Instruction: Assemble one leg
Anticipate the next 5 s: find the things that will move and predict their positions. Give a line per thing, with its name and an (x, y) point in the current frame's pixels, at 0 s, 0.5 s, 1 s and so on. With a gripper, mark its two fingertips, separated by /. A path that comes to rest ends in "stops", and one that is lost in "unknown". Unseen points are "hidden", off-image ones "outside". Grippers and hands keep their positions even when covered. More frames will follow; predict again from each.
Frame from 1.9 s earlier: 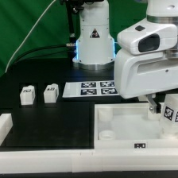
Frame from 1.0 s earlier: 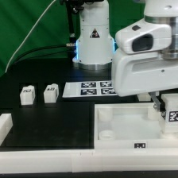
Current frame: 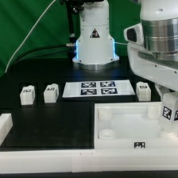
gripper: (170, 105)/outside (169, 104)/outside (160, 106)/outside (156, 111)/outside (158, 111)/outside (164, 110)/outside (164, 109)/outside (171, 107)/outside (168, 105)/outside (157, 105)/outside (155, 110)/outside

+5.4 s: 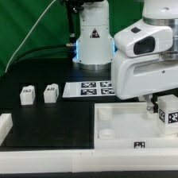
gripper: (154, 112)/outside (161, 110)/(176, 106) (161, 109)/(176, 107) (162, 107)/(176, 110) (166, 105)/(176, 111) (157, 103)/outside (151, 109)/outside (151, 114)/outside (154, 114)/(176, 105) (159, 112)/(172, 107) (159, 109)/(176, 109)

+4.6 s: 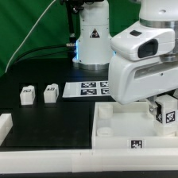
gripper: (159, 112)/(172, 107) (160, 108)/(176, 109) (163, 107)/(176, 112) (162, 105)/outside (153, 106)/outside (152, 110)/outside (158, 111)/outside (161, 110)/(176, 108) (161, 109)/(176, 110) (163, 107)/(176, 112) (163, 106)/(176, 113)

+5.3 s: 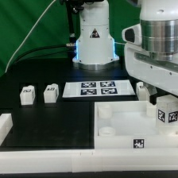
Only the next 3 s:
white square table leg with tags: (168, 115) (168, 115) (168, 115) (168, 115) (168, 116) (164, 115) (156, 114)
white square tabletop with corner sockets: (137, 124) (137, 124) (137, 124) (137, 124) (137, 124) (132, 122) (126, 118)
gripper: (157, 104)/outside (151, 109)/outside (151, 112)/outside (152, 113)/outside (161, 111)/(176, 109) (158, 109)/(174, 111) (145, 107)/(160, 112)

